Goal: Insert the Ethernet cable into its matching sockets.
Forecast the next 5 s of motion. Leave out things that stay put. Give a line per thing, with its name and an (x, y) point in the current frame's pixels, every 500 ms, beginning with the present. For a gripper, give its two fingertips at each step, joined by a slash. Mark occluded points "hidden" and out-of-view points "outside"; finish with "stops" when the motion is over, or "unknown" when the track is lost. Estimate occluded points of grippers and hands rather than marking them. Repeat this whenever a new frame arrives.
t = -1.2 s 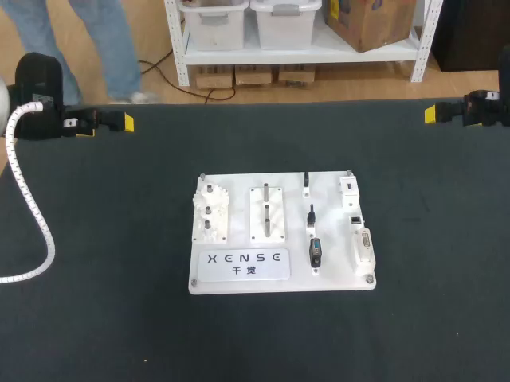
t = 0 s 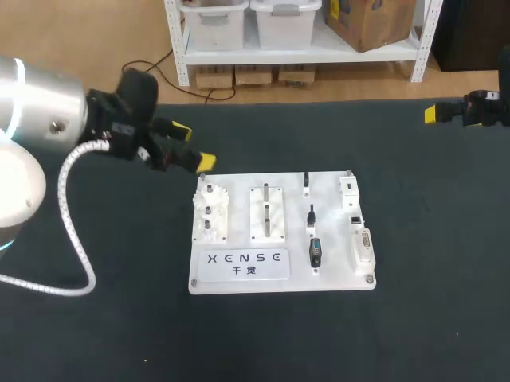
robot's left gripper: (187, 135)/(209, 160) (209, 176)/(209, 216) (208, 187)/(199, 227) (202, 197)/(199, 237) (204, 194)/(203, 236) stops
robot's right gripper: (428, 118)/(463, 121) (428, 118)/(463, 121) (428, 118)/(463, 121) (428, 118)/(463, 121) (428, 118)/(463, 121) (367, 130)/(406, 127) (309, 172)/(357, 169) (296, 203)/(346, 198) (292, 215)/(341, 209) (298, 217)/(332, 213) (304, 218)/(323, 216)

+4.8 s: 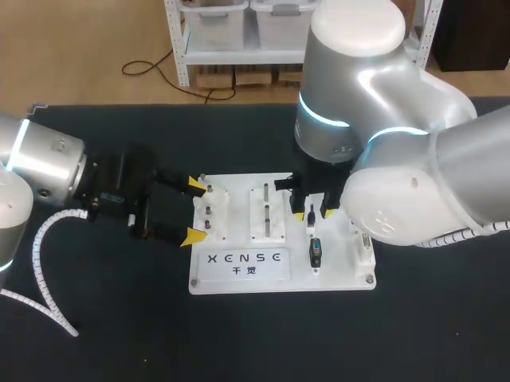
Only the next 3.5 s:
black Ethernet plug: (311, 216) (312, 216) (321, 209) (348, 193) (354, 202) (356, 207) stops
robot's right gripper: (304, 217)/(324, 215) (309, 217)/(315, 216) (318, 211)/(324, 210) (345, 194)/(352, 194) (355, 203)/(362, 203) (354, 207)/(361, 206) stops

